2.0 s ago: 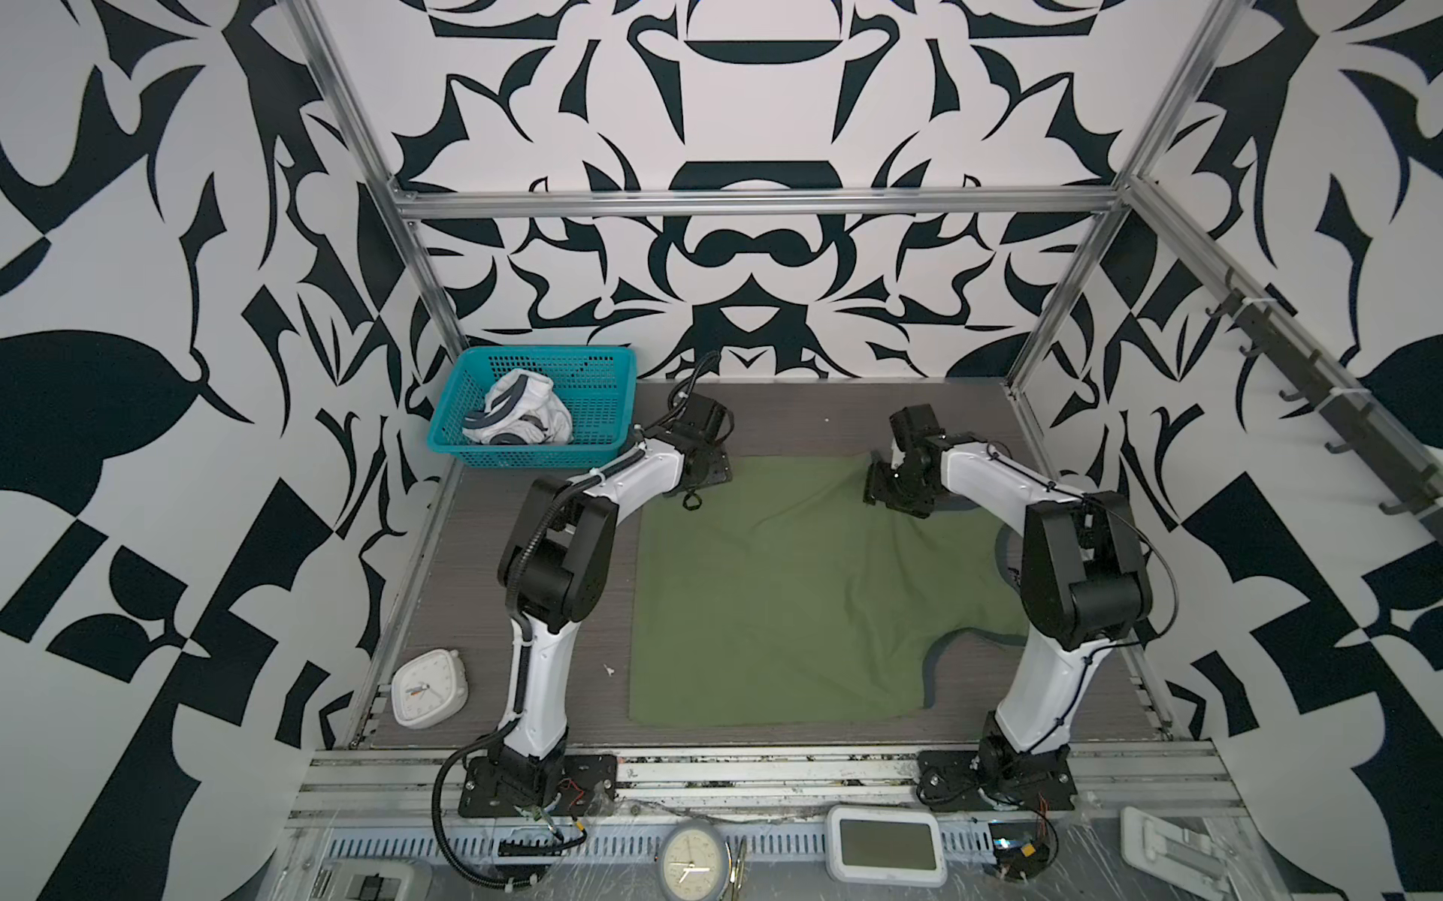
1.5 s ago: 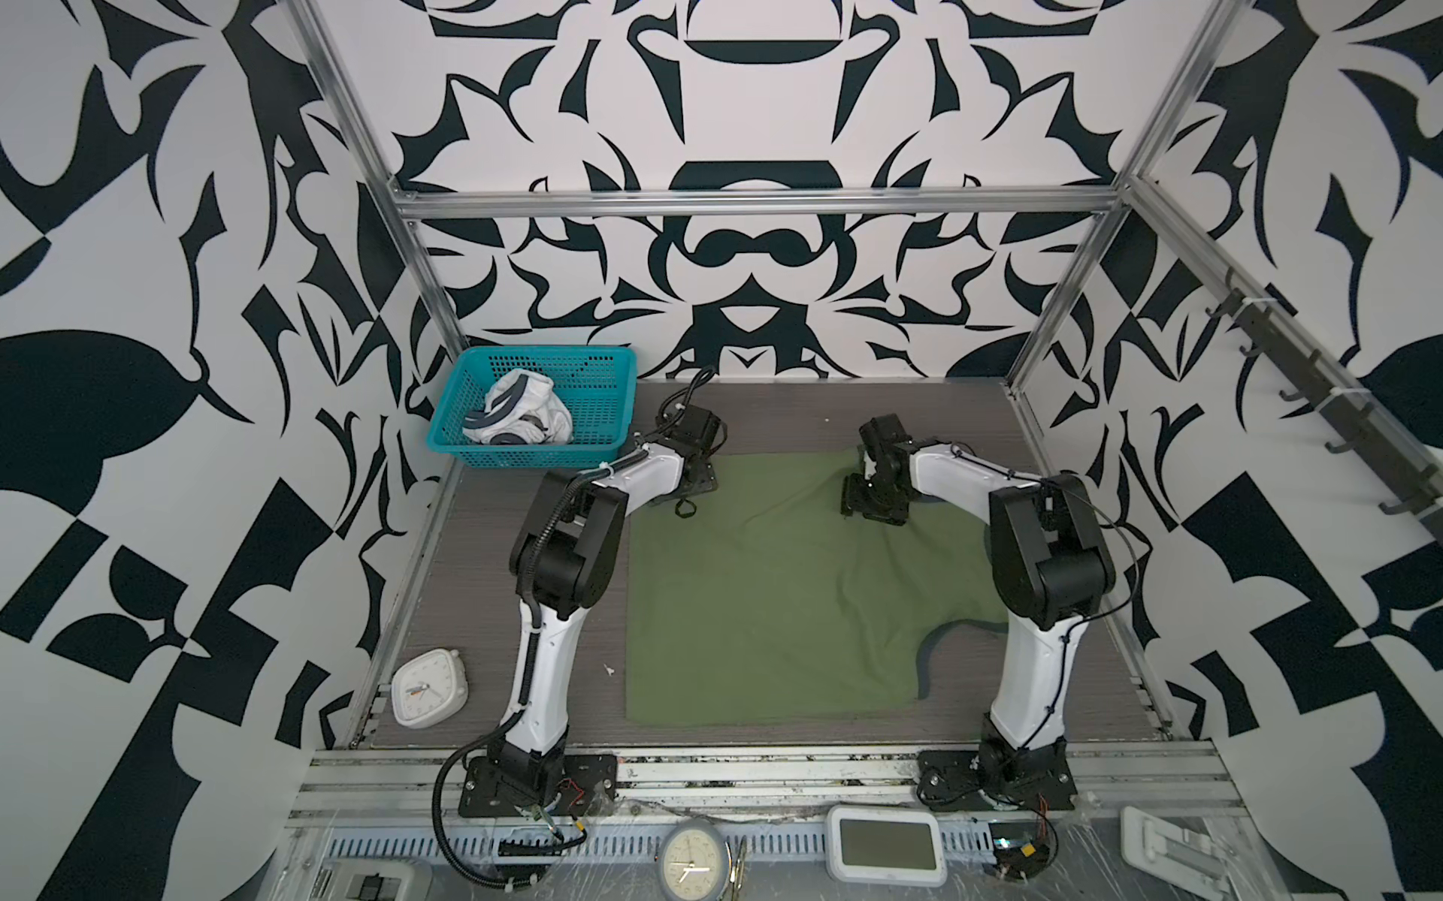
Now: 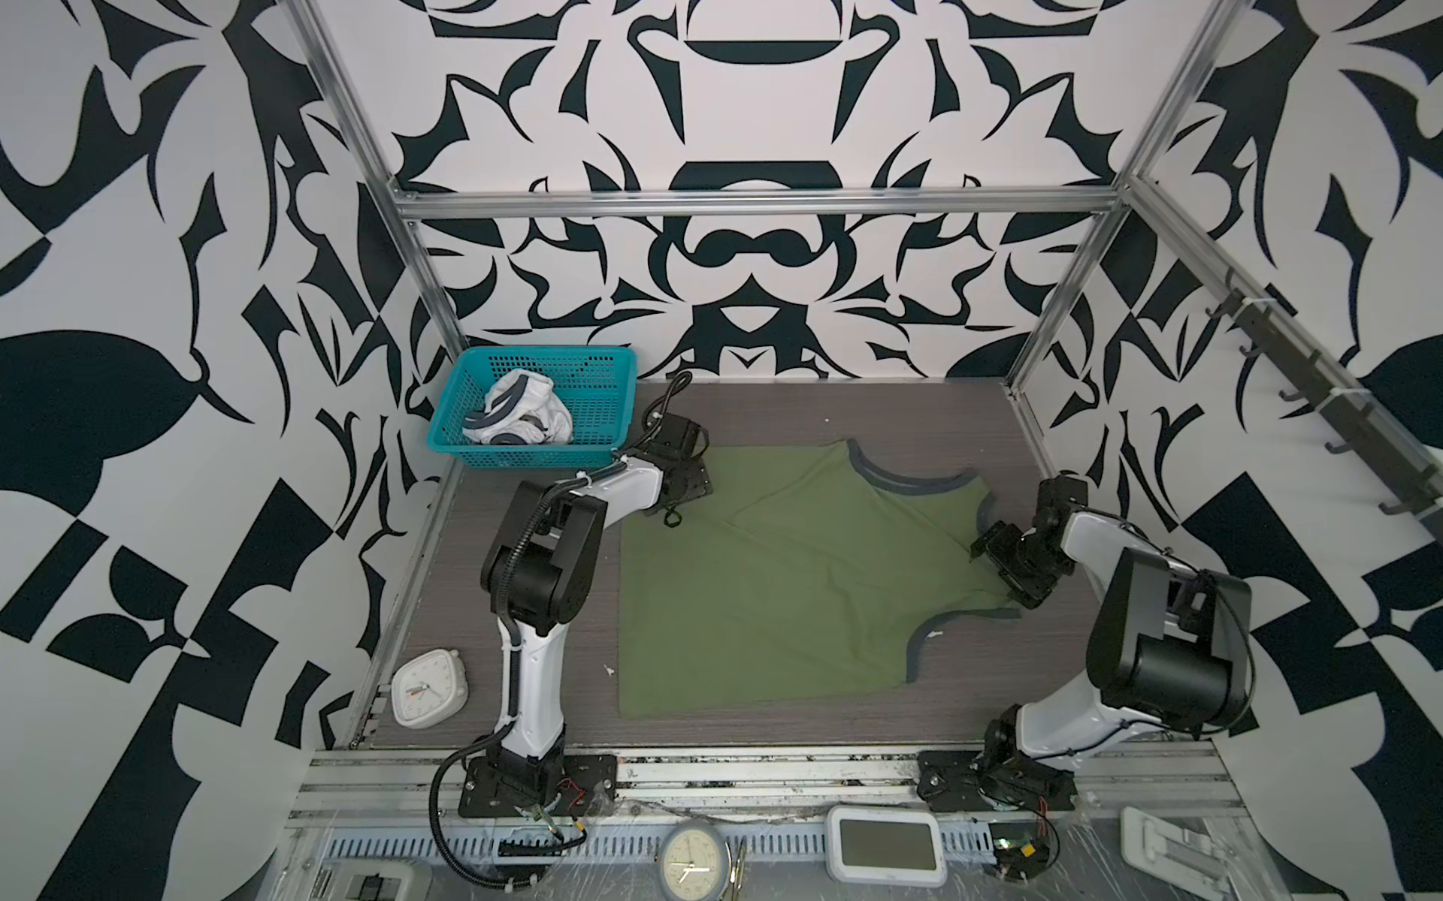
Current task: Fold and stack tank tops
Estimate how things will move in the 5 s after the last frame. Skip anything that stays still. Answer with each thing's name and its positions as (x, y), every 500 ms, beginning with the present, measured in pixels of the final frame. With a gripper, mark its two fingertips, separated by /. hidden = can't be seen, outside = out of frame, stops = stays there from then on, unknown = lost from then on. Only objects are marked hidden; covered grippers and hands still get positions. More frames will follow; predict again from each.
robot's right gripper: (974, 556)/(1008, 592) (999, 583)/(1034, 619) (994, 592)/(1002, 600) (991, 512)/(1004, 532) (1004, 533)/(1017, 554) (988, 547)/(1000, 565) (976, 544)/(992, 564) (987, 563)/(998, 576) (996, 573)/(996, 574) (1012, 522)/(1013, 522) (1009, 508)/(1010, 510)

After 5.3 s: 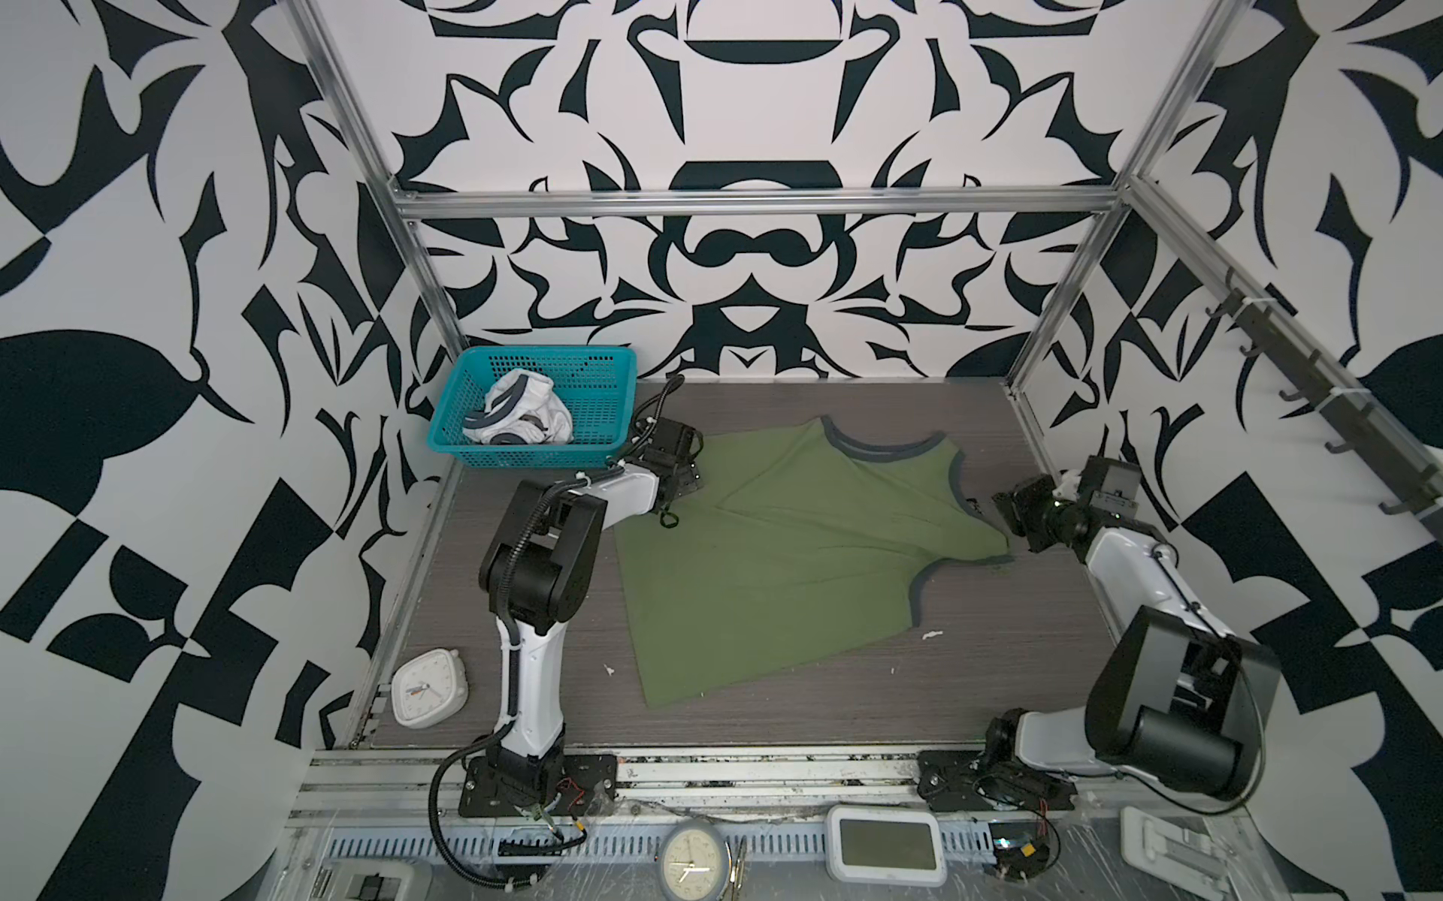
green tank top: (780, 550) (781, 551) (781, 553) (780, 554) (780, 555) (779, 556) (778, 556) (778, 556) (773, 554) (759, 551) (750, 550)
robot's left gripper: (647, 492)/(687, 476) (676, 512)/(719, 500) (684, 524)/(728, 513) (654, 501)/(697, 487) (652, 504)/(701, 493) (657, 526)/(706, 518) (780, 571)/(832, 592) (862, 607)/(902, 640) (858, 615)/(867, 622) (809, 585)/(810, 585) (782, 573)/(783, 574)
robot's right gripper: (993, 496)/(995, 501) (1006, 518)/(1018, 537) (992, 538)/(1002, 554) (1012, 538)/(1013, 540) (971, 484)/(982, 494) (971, 493)/(989, 510) (972, 513)/(989, 528) (981, 529)/(982, 530) (975, 524)/(976, 524) (946, 500)/(946, 500) (921, 484)/(936, 494)

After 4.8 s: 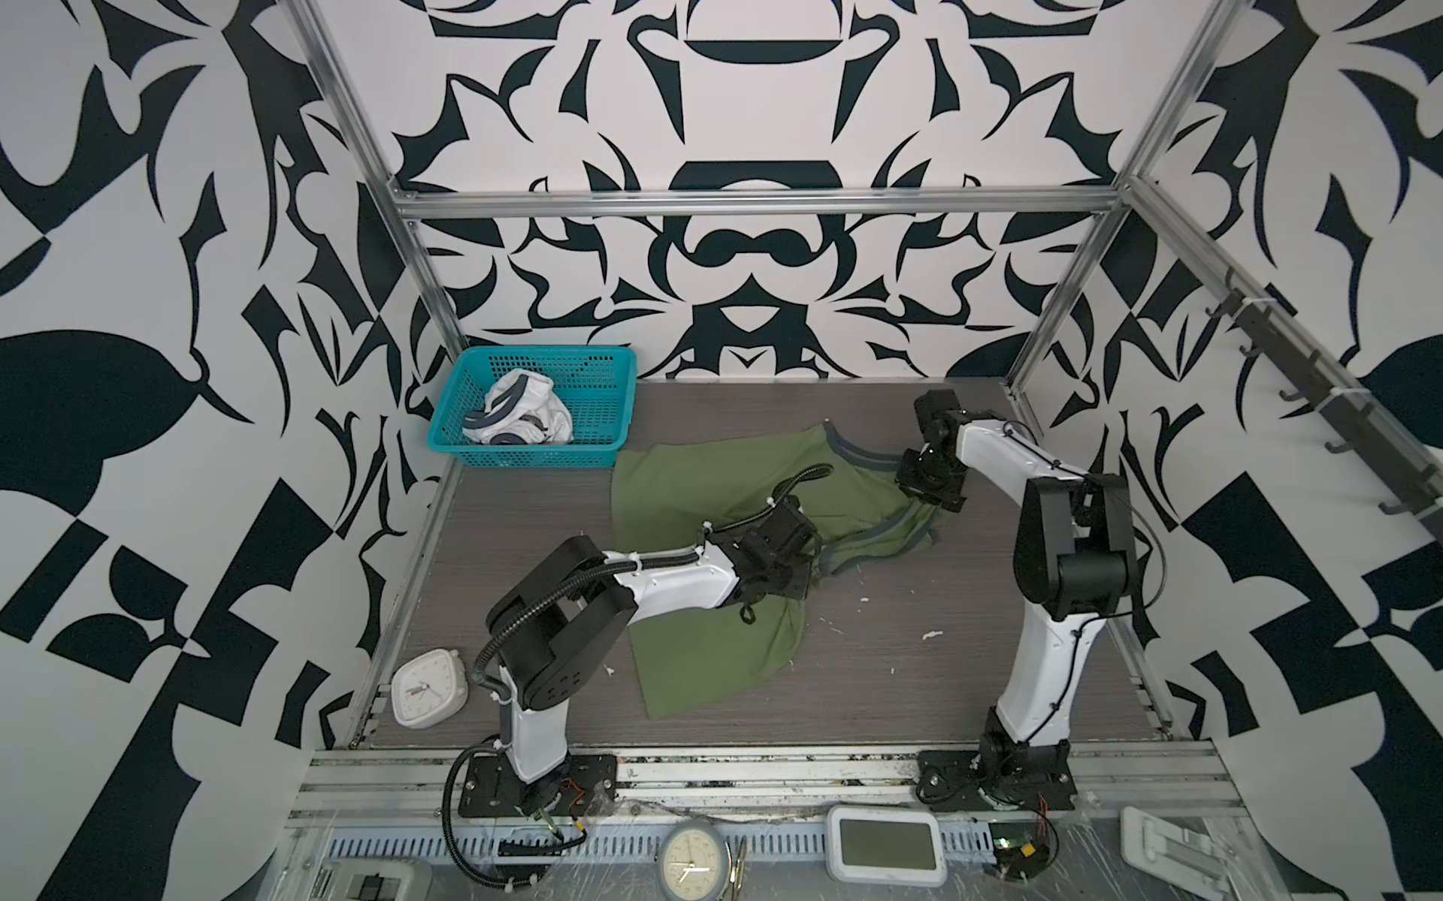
robot's left gripper: (795, 573)/(797, 573) (781, 572)/(782, 572) (781, 572)/(782, 572) (782, 572)/(783, 572) (782, 573)/(783, 574) (783, 575)/(784, 575) (784, 575)/(785, 576) (782, 575)/(783, 575) (767, 566)/(768, 566) (798, 583)/(799, 583) (790, 578)/(814, 586)
robot's right gripper: (911, 494)/(921, 498) (944, 493)/(955, 505) (910, 509)/(919, 519) (903, 496)/(913, 504) (901, 495)/(910, 503) (889, 497)/(897, 504) (890, 497)/(890, 497) (943, 512)/(943, 512) (983, 585)/(983, 585) (976, 562)/(1003, 574) (951, 564)/(972, 579)

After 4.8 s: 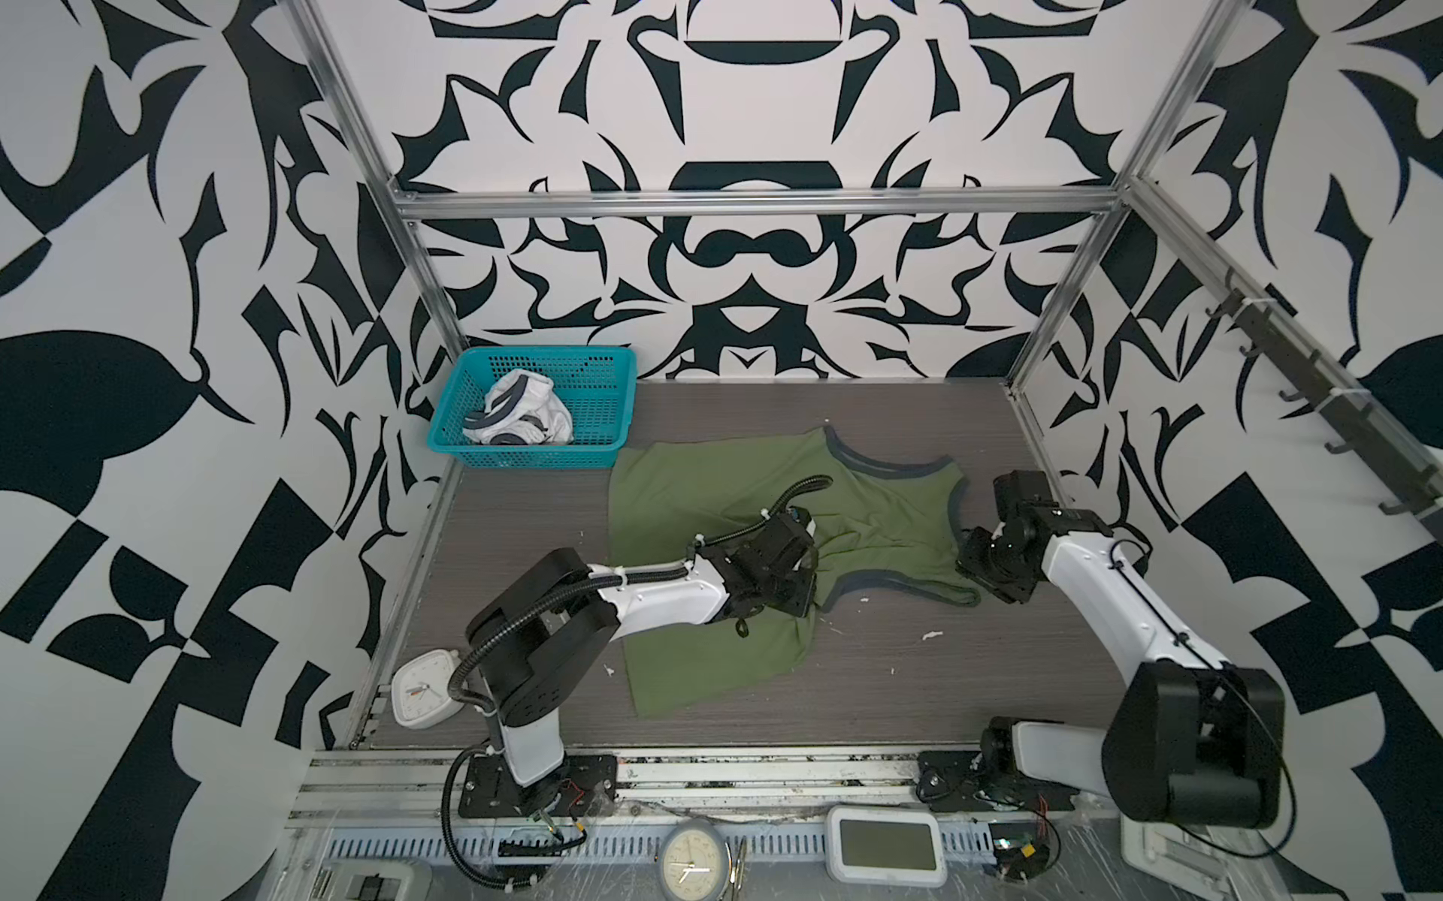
green tank top: (762, 556) (764, 558) (768, 563) (773, 570) (788, 565) (813, 558) stops
robot's left gripper: (799, 586)/(815, 591) (743, 591)/(778, 596) (683, 610)/(724, 605) (713, 535)/(759, 532) (694, 462)/(737, 453) (689, 439)/(732, 431) (669, 420)/(709, 412) (673, 428)/(701, 422) (678, 426)/(681, 425) (661, 431)/(662, 431) (660, 424)/(661, 424)
robot's right gripper: (961, 570)/(984, 584) (962, 570)/(980, 587) (997, 563)/(1014, 584) (963, 508)/(984, 524) (907, 478)/(924, 490) (962, 484)/(978, 499) (904, 440)/(927, 454) (935, 465)/(959, 482) (957, 472)/(980, 492) (957, 492)/(978, 514) (979, 498)/(1001, 522)

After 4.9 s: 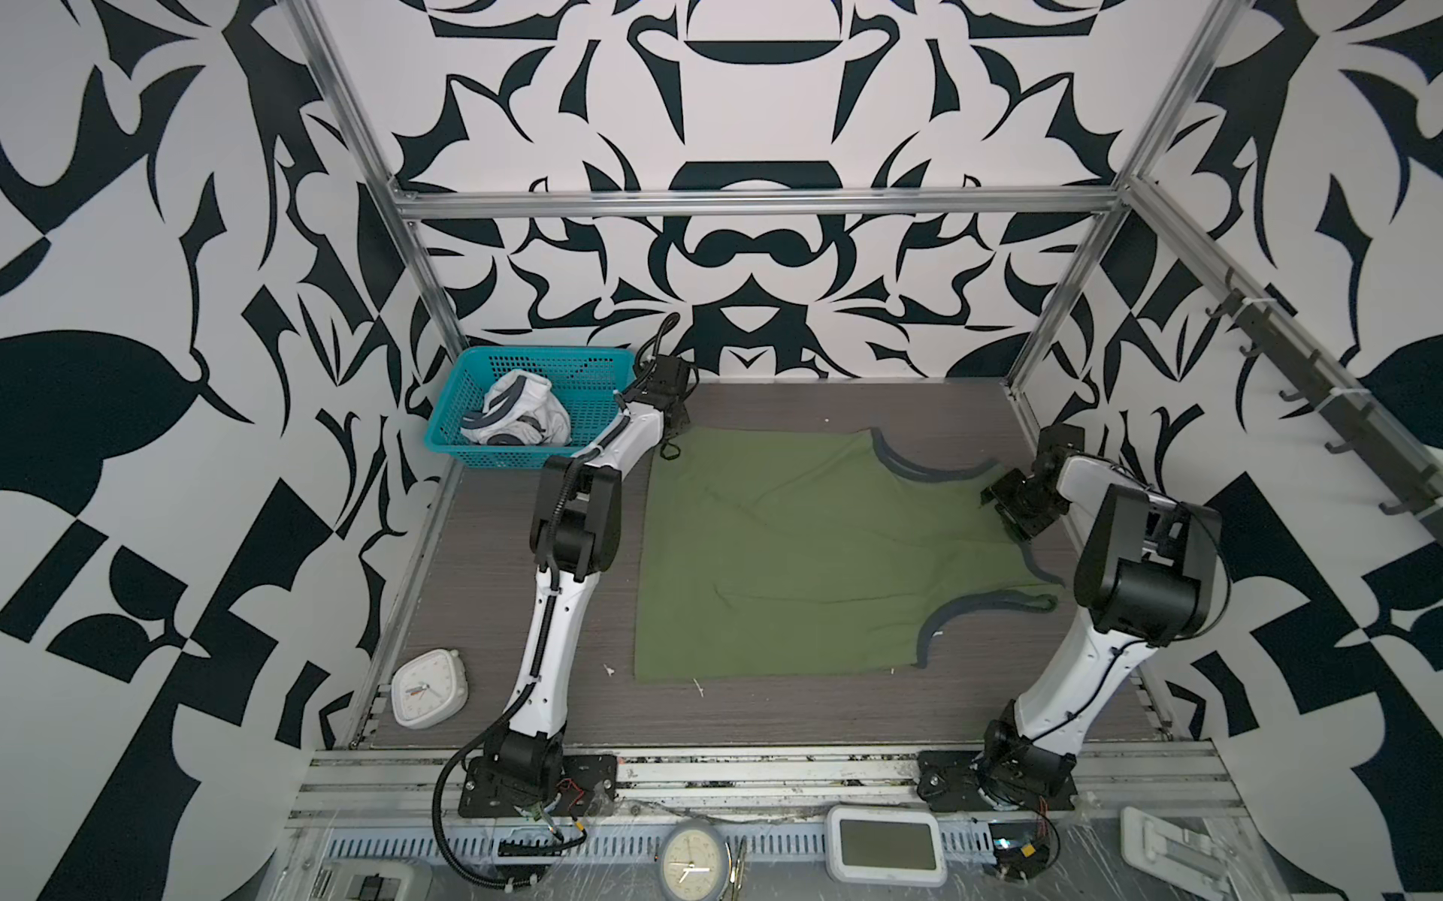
robot's left gripper: (659, 425)/(660, 425) (664, 424)/(665, 424) (666, 421)/(667, 420) (665, 420)/(666, 419) (657, 423)/(658, 422) (651, 457)/(651, 456) (652, 512)/(656, 510) (636, 504)/(666, 489) (646, 527)/(662, 520) (648, 527)/(649, 527) (634, 554)/(649, 546)
robot's right gripper: (982, 502)/(1003, 526) (899, 412)/(923, 427) (869, 424)/(884, 431) (870, 431)/(871, 432) (887, 414)/(888, 414) (892, 454)/(893, 454) (899, 496)/(904, 499) (895, 494)/(915, 505) (880, 518)/(895, 526) (894, 509)/(896, 510) (894, 528)/(906, 534)

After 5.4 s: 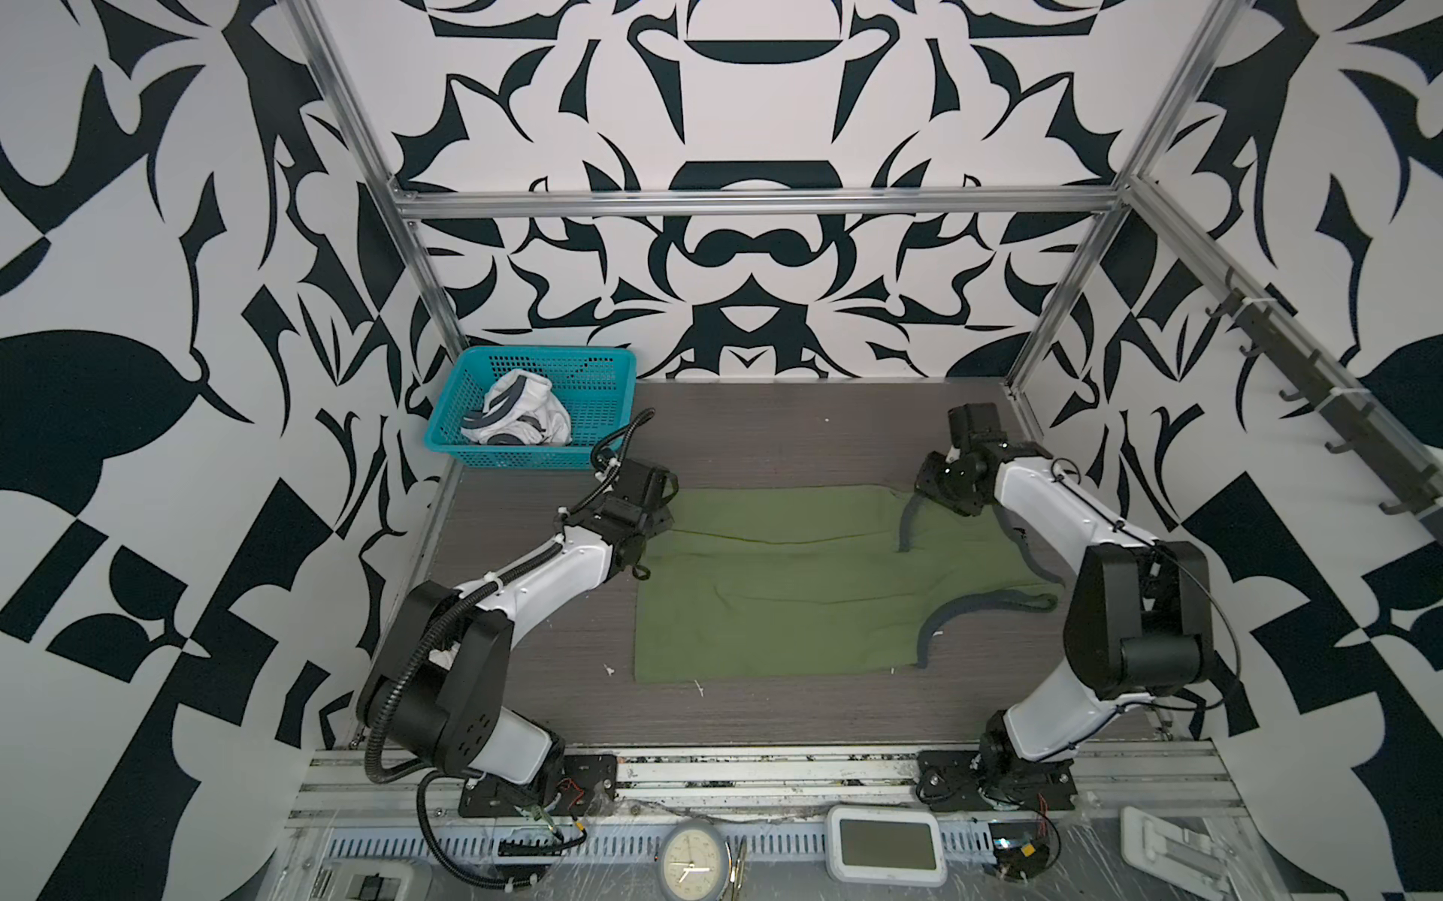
green tank top: (821, 579) (819, 577) (817, 576) (814, 575) (807, 578) (805, 582) (805, 585) (805, 586) (803, 565) (807, 550) (807, 550)
robot's left gripper: (629, 518)/(658, 504) (671, 520)/(700, 509) (672, 518)/(702, 506) (657, 522)/(687, 507) (651, 527)/(681, 511) (651, 528)/(683, 511) (644, 535)/(685, 518) (651, 539)/(692, 524) (664, 516)/(704, 503) (654, 489)/(700, 473) (606, 596)/(659, 576)
robot's right gripper: (921, 486)/(945, 497) (954, 460)/(976, 474) (959, 465)/(979, 476) (970, 464)/(971, 464) (976, 492)/(977, 492) (982, 494)/(984, 496) (991, 456)/(1020, 485) (868, 481)/(899, 498) (848, 487)/(876, 501) (875, 462)/(906, 479) (899, 567)/(937, 584)

